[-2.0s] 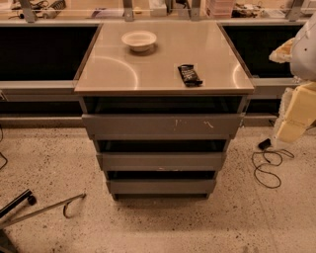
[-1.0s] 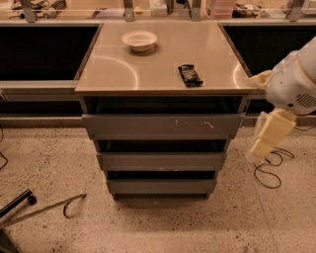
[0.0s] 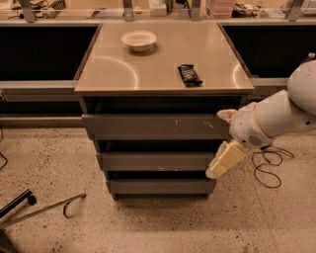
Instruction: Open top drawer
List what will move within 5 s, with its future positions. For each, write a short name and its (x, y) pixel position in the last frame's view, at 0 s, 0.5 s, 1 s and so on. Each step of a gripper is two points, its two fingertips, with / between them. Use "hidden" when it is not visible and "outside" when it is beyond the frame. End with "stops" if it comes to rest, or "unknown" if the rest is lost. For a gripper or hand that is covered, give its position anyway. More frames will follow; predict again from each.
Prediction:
robot gripper: (218, 114)/(209, 176) (211, 112)/(200, 170) (206, 109)/(192, 162) (202, 110)/(189, 161) (200, 109)/(187, 159) (199, 108)/(186, 156) (197, 108)/(182, 153) (194, 108)/(181, 152) (192, 109)/(179, 154) (186, 115)/(181, 158) (184, 117)/(181, 159)

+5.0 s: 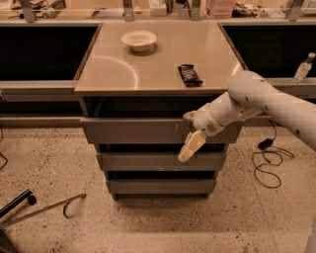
gray top drawer: (162, 122) (162, 122) (162, 122) (162, 122) (162, 124) (162, 130) (162, 130) (163, 133) (163, 135) (163, 138) (163, 145)
robot gripper: (184, 117)/(181, 159) (184, 112)/(179, 156) (182, 110)/(176, 153) (180, 114)/(174, 155) (180, 117)/(176, 158) (178, 125)/(177, 166) (177, 127)/(176, 170) (178, 132)/(178, 173) (179, 137)/(180, 180) (181, 141)/(182, 187) (186, 157)/(189, 208)

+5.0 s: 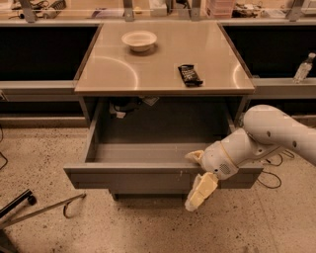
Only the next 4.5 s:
gray top drawer: (163, 145) (163, 145) (163, 147) (163, 149) (163, 149) (163, 151) (163, 152) (164, 161) (164, 161) (164, 163)
robot gripper: (186, 157)/(189, 208) (186, 157)/(189, 210) (186, 160)/(190, 213) (187, 164)/(191, 217) (186, 165)/(191, 219) (186, 168)/(191, 223) (186, 170)/(193, 226) (184, 181)/(195, 240) (186, 188)/(197, 251) (186, 192)/(199, 251)

